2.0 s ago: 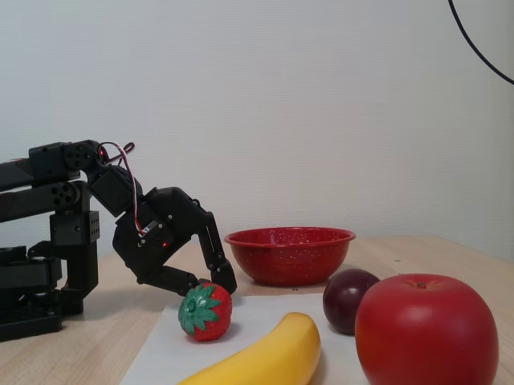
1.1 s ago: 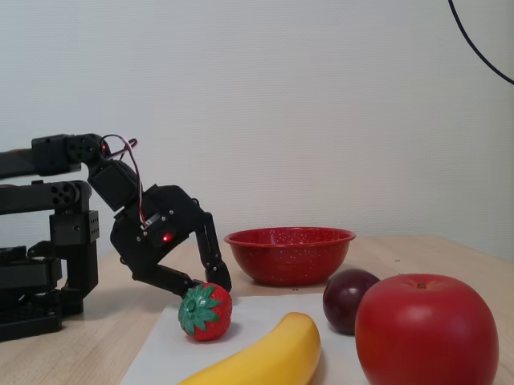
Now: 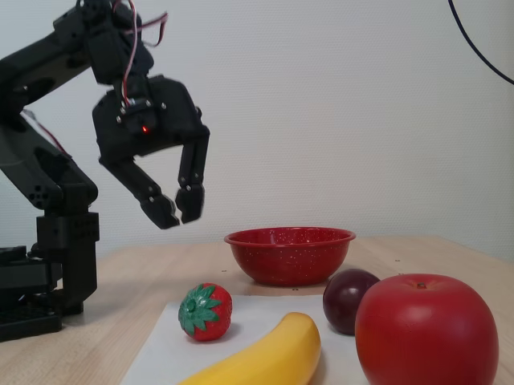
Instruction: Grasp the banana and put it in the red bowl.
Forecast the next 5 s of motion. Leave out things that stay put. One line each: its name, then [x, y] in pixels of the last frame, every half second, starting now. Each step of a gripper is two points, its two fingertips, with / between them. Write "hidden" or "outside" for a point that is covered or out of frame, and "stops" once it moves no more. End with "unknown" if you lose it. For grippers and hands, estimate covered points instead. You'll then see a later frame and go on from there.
yellow banana: [265, 361] [265, 361] [265, 361] [265, 361] [265, 361] [263, 361] [262, 362] [238, 356] [234, 355] [233, 352] [207, 263]
red strawberry with green leaves: [206, 312] [206, 312] [206, 312] [206, 312] [206, 312] [206, 312] [206, 312] [198, 309] [185, 308] [186, 308] [205, 315]
black robot gripper: [172, 226]/[190, 221] [191, 206]/[210, 202] [194, 241]/[233, 236] [197, 277]/[256, 270] [200, 312]/[279, 304] [191, 338]/[297, 327] [181, 365]/[315, 351] [194, 380]/[292, 379] [197, 381]/[289, 383] [199, 369]/[290, 372] [193, 260]/[286, 256]

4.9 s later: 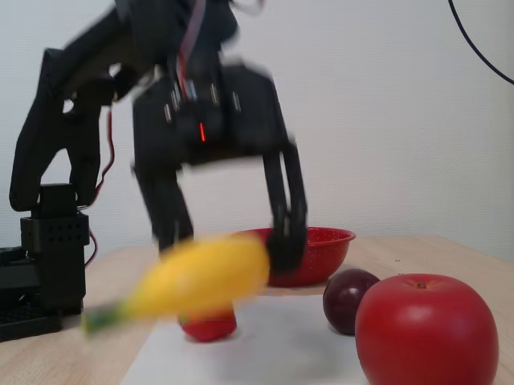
yellow banana: [197, 280] [248, 194] [261, 166] [247, 176] [256, 192] [279, 219] [279, 230] stops
red strawberry with green leaves: [207, 314] [198, 319] [198, 322] [203, 323] stops
black robot gripper: [183, 273]/[281, 272] [232, 207]/[306, 191] [246, 185]/[302, 163] [235, 192]/[278, 170] [247, 208]/[278, 184] [249, 223]/[282, 199] [245, 211]/[274, 195] [251, 179]/[264, 172] [234, 180]/[245, 172] [251, 224]/[262, 212] [269, 248]/[277, 236]

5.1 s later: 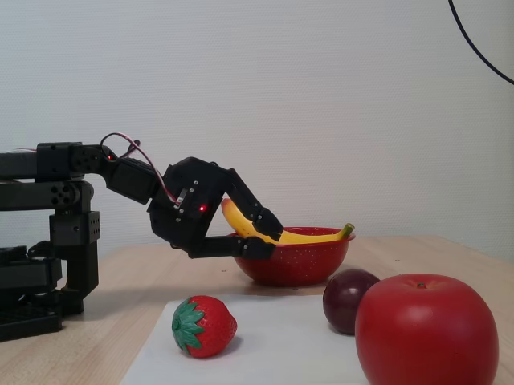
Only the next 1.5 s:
black robot gripper: [272, 252]/[279, 239] [225, 302]/[234, 296] stops

